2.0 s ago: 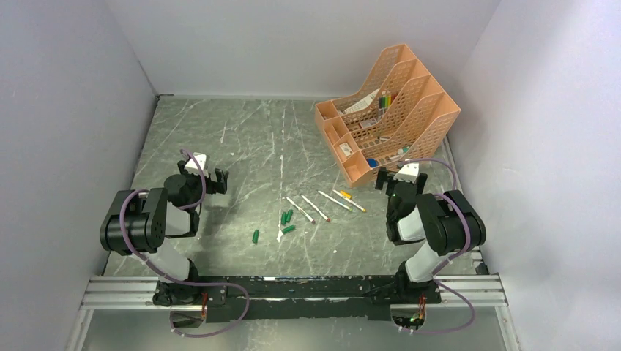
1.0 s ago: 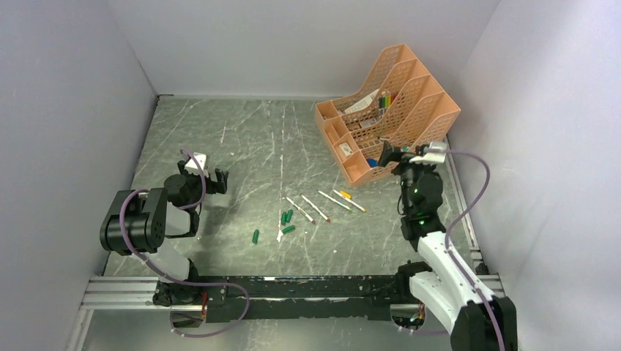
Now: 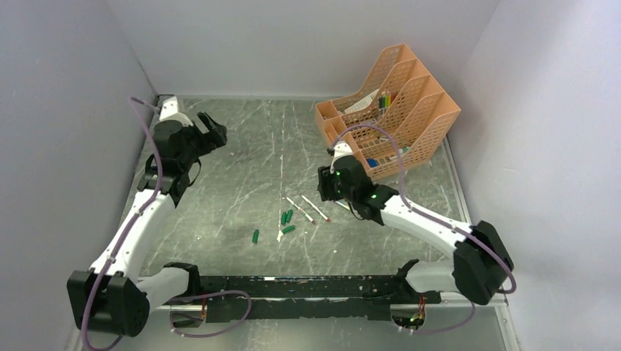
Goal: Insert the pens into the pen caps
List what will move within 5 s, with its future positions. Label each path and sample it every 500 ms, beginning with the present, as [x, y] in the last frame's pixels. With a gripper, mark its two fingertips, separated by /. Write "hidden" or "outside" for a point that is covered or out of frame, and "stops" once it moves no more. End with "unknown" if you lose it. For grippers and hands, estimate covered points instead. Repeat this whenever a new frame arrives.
white pen with red end: [315, 208] [315, 208] [314, 208] [313, 208] [298, 177] [278, 183] [273, 181] [270, 174] [271, 162] [267, 156] [263, 147]
robot's left gripper: [200, 136]/[223, 127] [207, 157]/[227, 150] [212, 160]/[231, 155] [217, 160]/[234, 156] [245, 160]/[252, 160] [264, 157]/[267, 161] [273, 160]/[276, 164] [275, 161]/[275, 161] [276, 149]/[276, 149] [273, 153]/[277, 156] [272, 151]/[273, 152]
robot's right gripper: [319, 186]/[332, 183] [314, 200]/[326, 195] [309, 209]/[319, 204] [313, 205]/[314, 204] [295, 170]/[296, 169] [268, 181]/[269, 180] [267, 178]/[268, 177] [264, 175]/[273, 169] [271, 181]/[272, 180] [266, 177]/[268, 176] [261, 170]/[262, 169]

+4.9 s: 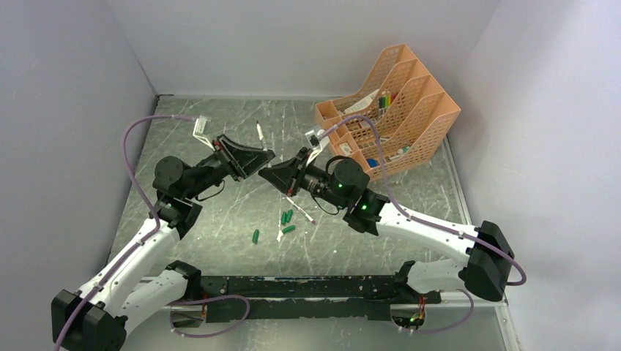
white pen with red end: [263, 146] [262, 147] [261, 148] [264, 151] [251, 152] [246, 158] [245, 159] [245, 159] [258, 153] [271, 147] [283, 146]
green pen cap: [289, 215] [289, 215] [289, 215] [289, 215] [289, 215] [289, 215] hidden hidden hidden hidden [313, 146]
robot's left gripper: [272, 151]/[273, 152] [268, 148]/[269, 149] [269, 148]/[271, 150] [271, 152]/[271, 152] [256, 150]/[256, 150] [251, 156]/[251, 156] [251, 157]/[251, 157] [251, 157]/[251, 157] [253, 157]/[253, 157] [272, 145]/[272, 145] [290, 148]/[290, 148]
robot's right gripper: [261, 170]/[262, 169] [259, 171]/[261, 170] [258, 173]/[260, 171] [258, 178]/[266, 172] [286, 199]/[301, 194] [285, 205]/[297, 203] [288, 209]/[299, 208] [288, 212]/[296, 211] [291, 210]/[293, 210] [310, 157]/[311, 157] [313, 139]/[315, 139]

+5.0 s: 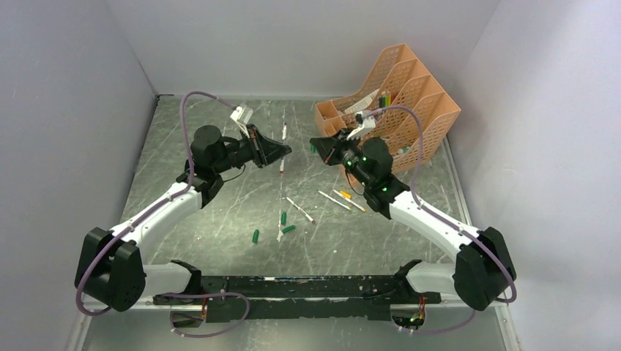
white pen with red end: [283, 147] [291, 153] [296, 157] [297, 158] stops
green pen cap: [312, 146] [309, 128] [304, 121] [302, 123] [303, 128] stops
robot's left gripper: [290, 149]/[290, 149] [299, 155]/[299, 155] [304, 159]/[304, 159] [304, 160]/[304, 160] stops
robot's right gripper: [313, 139]/[314, 139] [311, 120]/[312, 120] [304, 113]/[305, 113] [304, 113]/[305, 113] [304, 120]/[305, 119] [306, 122]/[307, 122] [307, 111]/[308, 110] [308, 123]/[309, 123] [309, 116]/[310, 115] [308, 119]/[309, 119] [308, 122]/[309, 122]

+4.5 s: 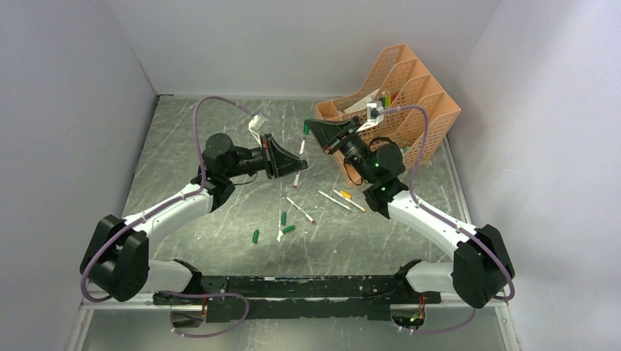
green pen cap: [307, 127] [306, 127] [306, 127] [306, 127] [306, 126] [305, 127] [303, 130] [301, 136] [301, 139] [301, 141] [303, 145]
robot's right gripper: [308, 119]/[309, 119] [308, 122]/[309, 122] [308, 119]/[309, 119] [308, 124]/[308, 124] [308, 118]/[308, 118] [307, 119]/[307, 118] [304, 123]/[305, 123] [304, 127]/[305, 126] [305, 134]/[306, 134] [305, 138]/[311, 133] [296, 132]/[303, 127]

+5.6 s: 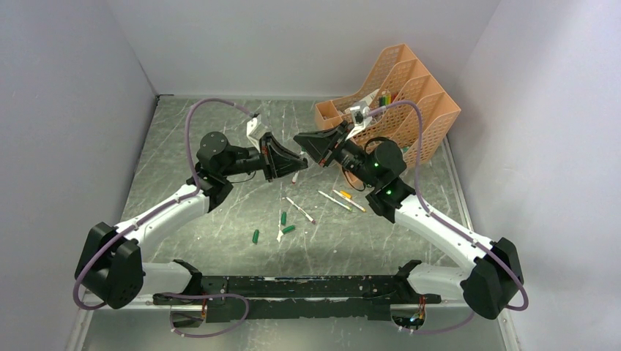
white pen with red end: [300, 161] [307, 156] [310, 156] [307, 157] [295, 160] [277, 162] [270, 165] stops
white pen with red end: [301, 210] [301, 210] [301, 210] [301, 210] [301, 210] [301, 210] [301, 210] [301, 210] hidden [298, 204] [291, 166]
green pen cap: hidden hidden hidden hidden [308, 142] hidden hidden [275, 155] stops
robot's left gripper: [307, 164]/[307, 164] [313, 155]/[313, 155] [317, 153]/[317, 153] [316, 158]/[316, 158] [300, 138]/[300, 138] [274, 165]/[274, 165] [266, 165]/[274, 166] [261, 124]/[276, 125] [255, 139]/[267, 138] [260, 139]/[272, 139] [277, 133]/[280, 136]
robot's right gripper: [297, 135]/[298, 134] [303, 130]/[305, 129] [309, 129]/[310, 128] [309, 131]/[312, 130] [325, 133]/[335, 131] [327, 156]/[335, 155] [324, 160]/[332, 159] [298, 200]/[311, 195] [297, 215]/[309, 209] [302, 206]/[303, 205] [292, 168]/[293, 168]

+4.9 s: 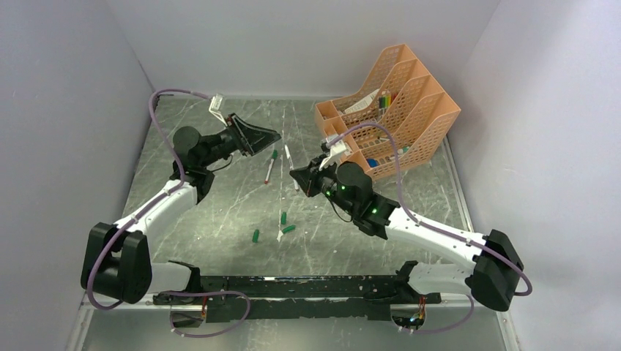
white pen with red end: [292, 168] [287, 157] [284, 151] [285, 143] [284, 140] [277, 139] [269, 139] [264, 139] stops
robot's left gripper: [276, 133]/[280, 135] [293, 142]/[294, 147] [295, 146]/[295, 146] [296, 138]/[296, 138] [295, 139]/[295, 139] [288, 117]/[288, 117] [274, 136]/[274, 136] [270, 139]/[270, 139] stops
robot's right gripper: [293, 170]/[294, 170] [285, 157]/[287, 157] [282, 158]/[287, 155] [285, 163]/[287, 162] [284, 160]/[285, 159] [284, 178]/[293, 173] [287, 218]/[291, 215] [290, 224]/[293, 221] [294, 230]/[295, 229] [290, 229]/[291, 228] [286, 222]/[287, 222]

